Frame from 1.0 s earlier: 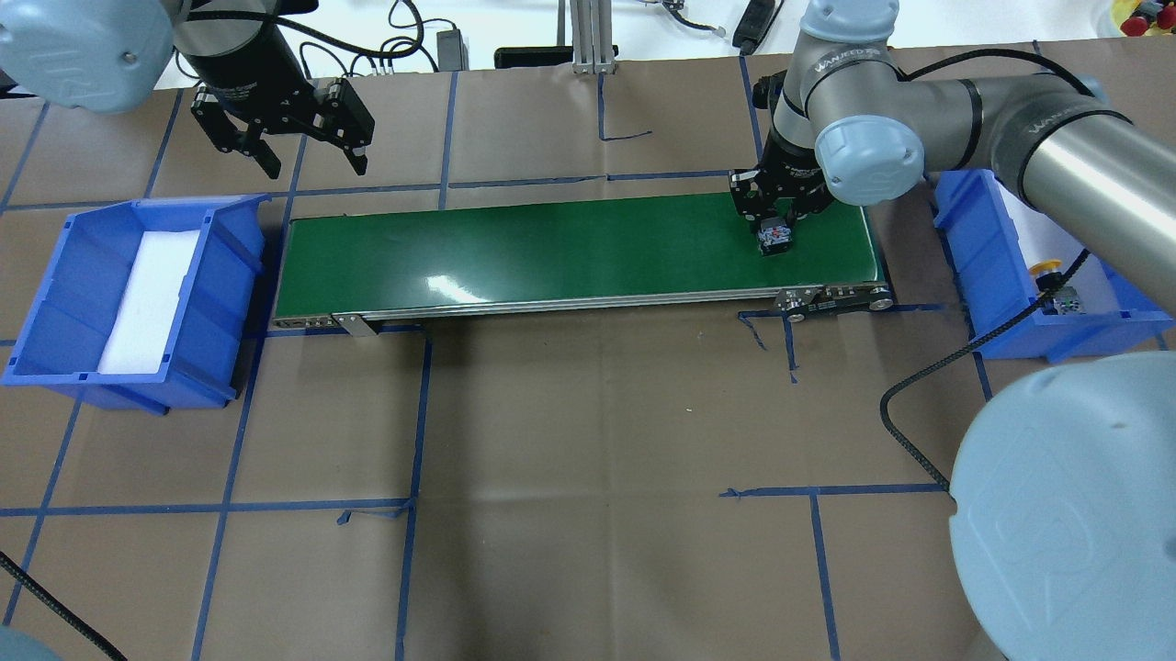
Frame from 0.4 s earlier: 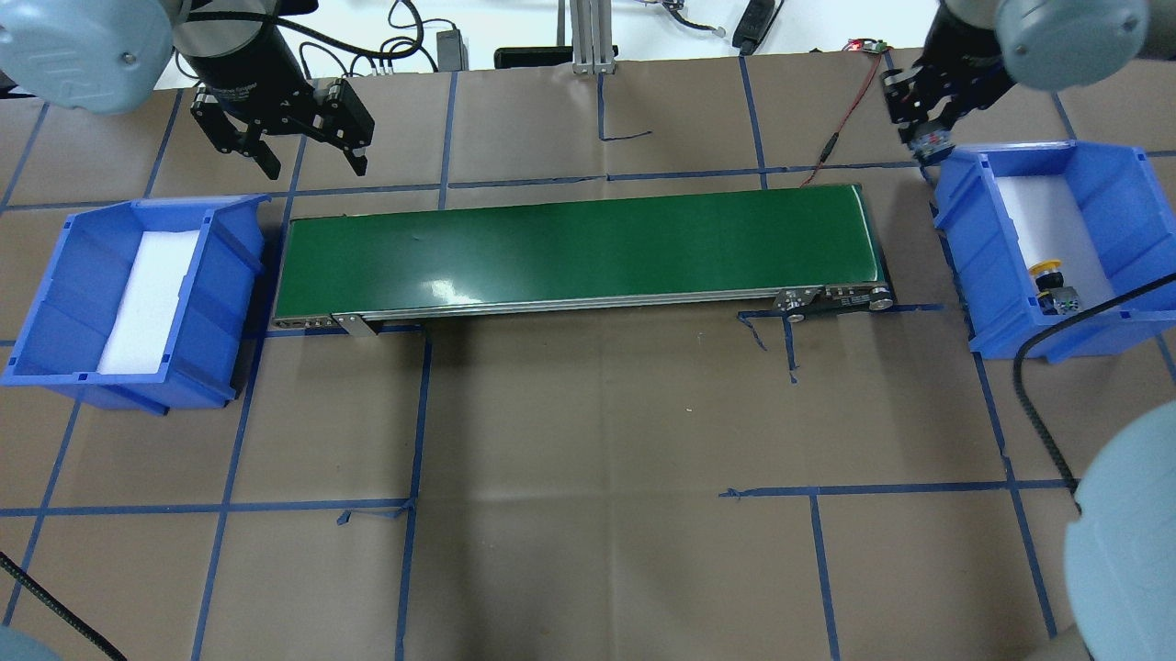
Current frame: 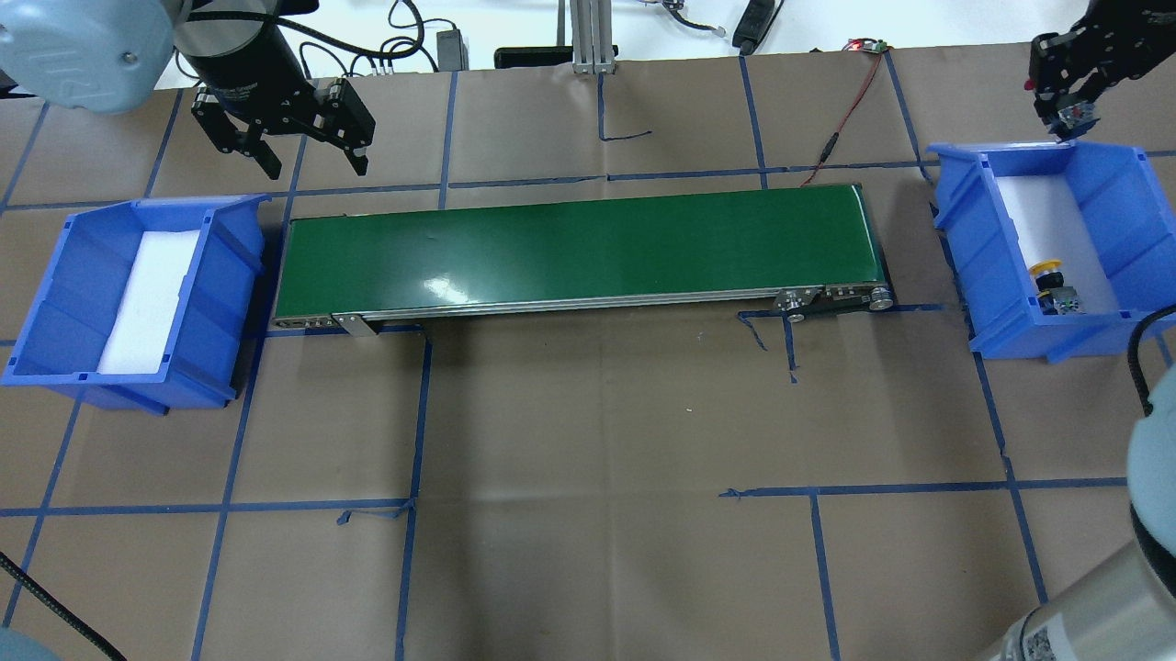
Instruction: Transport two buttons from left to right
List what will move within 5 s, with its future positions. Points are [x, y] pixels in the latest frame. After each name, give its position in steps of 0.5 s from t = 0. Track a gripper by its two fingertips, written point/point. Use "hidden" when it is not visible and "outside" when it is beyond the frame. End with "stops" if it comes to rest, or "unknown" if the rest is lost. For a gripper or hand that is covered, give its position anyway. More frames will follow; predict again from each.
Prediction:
red-capped push button: [1069, 118] [1069, 165] [1055, 190] [1038, 211] [1034, 222] stops
robot's left gripper: [281, 173]/[361, 169] [281, 173]/[360, 169] [281, 173]/[361, 169] [281, 173]/[361, 169] [282, 173]/[361, 169] [282, 173]/[361, 169] [281, 173]/[361, 169] [281, 180]/[360, 177] [245, 199]/[325, 207] [255, 188]/[336, 187] [271, 181]/[351, 173]
robot's right gripper: [1049, 104]/[1084, 100] [1057, 155]/[1089, 152] [1020, 194]/[1049, 193] [1017, 207]/[1046, 206] [1023, 214]/[1053, 213] [1014, 202]/[1082, 199] [1035, 153]/[1111, 148] [960, 101]/[1041, 101] [858, 136]/[951, 145] [777, 208]/[877, 210] [775, 213]/[875, 215]

